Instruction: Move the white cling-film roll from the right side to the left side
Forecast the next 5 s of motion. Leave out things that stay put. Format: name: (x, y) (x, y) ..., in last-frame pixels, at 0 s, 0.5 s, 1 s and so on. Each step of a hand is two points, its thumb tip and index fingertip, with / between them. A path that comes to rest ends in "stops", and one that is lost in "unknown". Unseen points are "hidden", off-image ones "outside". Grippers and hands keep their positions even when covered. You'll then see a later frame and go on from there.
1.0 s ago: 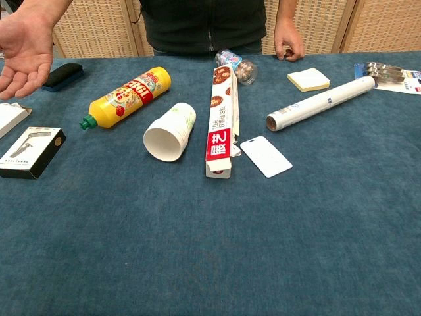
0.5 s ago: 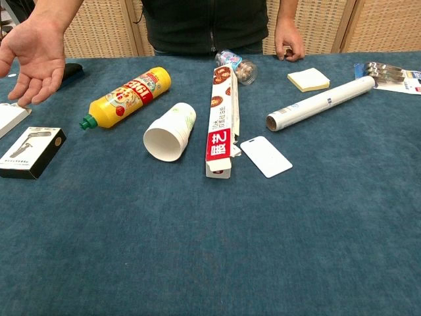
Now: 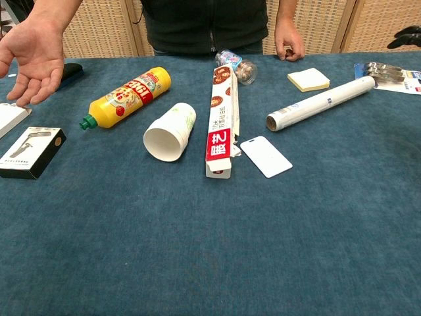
white cling-film roll: (322, 103) (322, 103) (322, 103) (338, 101) (334, 107) (244, 178) (195, 202) (167, 184) (149, 170) (140, 170) (137, 171)
stack of white paper cups: (170, 132) (170, 132) (170, 132) (170, 132) (170, 132) (170, 132) (170, 132) (168, 130) (160, 127) (150, 123) (146, 121)
right robot hand: (420, 89)/(387, 47) (380, 127)/(343, 84) (334, 127)/(310, 96) (333, 116)/(328, 94) (328, 127)/(321, 101) (254, 190)/(234, 167) (208, 213)/(186, 192) (199, 202)/(145, 159) (250, 157)/(182, 86) outside outside
human hand on the left: (1, 77)/(9, 99) (1, 76)/(10, 99) (0, 74)/(8, 97) (0, 74)/(7, 97) (0, 72)/(5, 95) (0, 70)/(3, 95) (0, 69)/(2, 94) (0, 68)/(2, 93) (0, 68)/(2, 93) (0, 69)/(2, 94) (0, 63)/(1, 94)

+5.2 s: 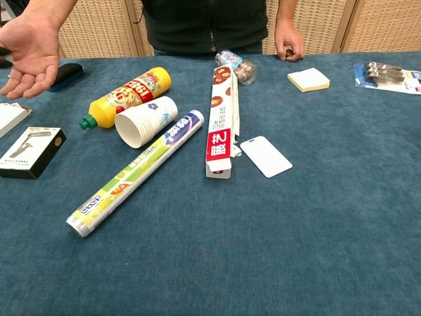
white cling-film roll: (137, 171) (137, 171) (138, 172) (142, 176) (138, 166) (132, 149) (124, 36) (153, 2) (36, 13) (45, 38) (43, 39)
red and white baking paper box: (222, 121) (222, 121) (222, 121) (222, 121) (223, 121) (241, 122) stops
white plastic card: (266, 157) (266, 157) (266, 157) (266, 157) (266, 157) (276, 157) stops
left robot hand: (0, 95)/(13, 65) (47, 172)/(116, 141) (96, 203)/(168, 200) (103, 205)/(135, 204) (87, 183)/(127, 178) (64, 140)/(101, 115) (22, 22)/(46, 0) outside outside outside outside
human hand on the left: (0, 59)/(1, 94) (0, 71)/(6, 93) (0, 72)/(3, 96) (0, 68)/(1, 94) (0, 68)/(3, 93) (0, 68)/(2, 93) (0, 65)/(1, 93) (0, 56)/(0, 91) (0, 46)/(0, 83) (0, 33)/(0, 71) (0, 30)/(0, 67)

